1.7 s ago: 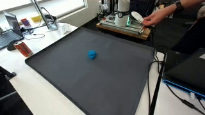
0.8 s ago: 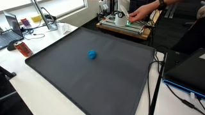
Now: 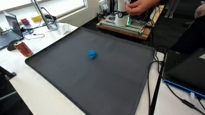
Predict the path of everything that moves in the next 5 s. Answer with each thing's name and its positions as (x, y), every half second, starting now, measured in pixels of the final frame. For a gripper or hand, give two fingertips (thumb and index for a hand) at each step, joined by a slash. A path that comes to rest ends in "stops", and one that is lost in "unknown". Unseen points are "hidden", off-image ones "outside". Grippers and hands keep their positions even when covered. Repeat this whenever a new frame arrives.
white dough scraper: (127, 1) (127, 1) (125, 3) (124, 4) (123, 4) (112, 2) (104, 0) (104, 5) (107, 18) (110, 32) (111, 39)
human hand: (128, 5)/(126, 6) (128, 7)/(126, 8) (127, 9)/(123, 11) (126, 11)/(120, 13) outside outside outside outside outside outside outside
gripper: outside (116, 1)/outside outside outside (121, 1)/(122, 0) (109, 4)/(110, 3) (103, 2)/(104, 2) (102, 5)/(102, 5) (107, 11)/(108, 11) (112, 28)/(113, 28) (109, 38)/(109, 39)

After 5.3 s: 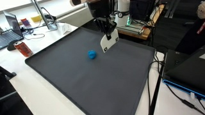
white dough scraper: (110, 41) (99, 49) (93, 52) (87, 54) (83, 54) (78, 53) (78, 50) (78, 48) (78, 45) (80, 44) (81, 43)
gripper: (108, 39)/(108, 39) (98, 48)/(98, 48) (91, 52)/(91, 53) (86, 53)/(86, 53) (82, 52)/(82, 53) (78, 52)/(78, 52) (77, 49)/(77, 49) (77, 46)/(76, 46) (77, 44)/(77, 45) (78, 39)/(78, 39) (80, 40)/(80, 40)

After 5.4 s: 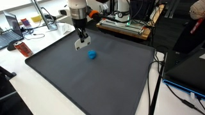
white dough scraper: (83, 43) (85, 45) (87, 46) (88, 46) (90, 43) (90, 43) (87, 40) (83, 39) (83, 39) (88, 39) (90, 39)
gripper: (82, 42)/(82, 42) (84, 44)/(84, 45) (86, 46)/(86, 46) (88, 45)/(88, 46) (89, 43)/(89, 43) (89, 43)/(89, 43) (87, 40)/(87, 40) (81, 37)/(81, 38) (81, 38)/(81, 39) (87, 38)/(87, 38) (89, 38)/(89, 38)

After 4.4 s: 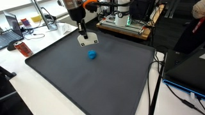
white dough scraper: (88, 39) (90, 39) (91, 44) (91, 46) (92, 49) (92, 50) (92, 52) (93, 54) (94, 56) (93, 56) (92, 55)
gripper: (86, 38)/(86, 38) (89, 38)/(88, 38) (89, 42)/(89, 43) (89, 45)/(89, 46) (90, 47)/(89, 48) (90, 49)/(90, 49) (90, 50)/(90, 51) (91, 53)/(90, 53) (92, 55)/(92, 55) (92, 55)/(92, 55) (91, 54)/(90, 55)

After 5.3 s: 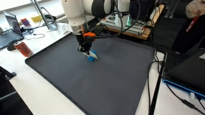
white dough scraper: (90, 55) (87, 53) (81, 50) (77, 45) (71, 41) (68, 39) (72, 43) (75, 46) (76, 48) (78, 53) (82, 56)
gripper: (89, 54)/(88, 54) (85, 52)/(84, 52) (78, 48)/(78, 48) (74, 43)/(74, 44) (69, 37)/(68, 37) (64, 37)/(64, 37) (73, 41)/(73, 41) (74, 46)/(73, 46) (74, 46)/(74, 46) (74, 51)/(74, 51) (80, 54)/(80, 54)

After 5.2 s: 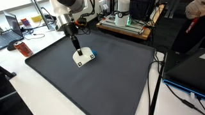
white dough scraper: (84, 57) (85, 59) (86, 59) (88, 57) (90, 56) (90, 54) (92, 50) (92, 51) (90, 53) (86, 50) (84, 47)
gripper: (81, 55)/(81, 55) (83, 58)/(83, 58) (83, 59)/(83, 59) (86, 56)/(87, 56) (88, 54)/(88, 54) (89, 52)/(89, 52) (91, 49)/(91, 49) (91, 51)/(91, 51) (89, 53)/(89, 52) (85, 49)/(85, 49) (82, 45)/(82, 45)

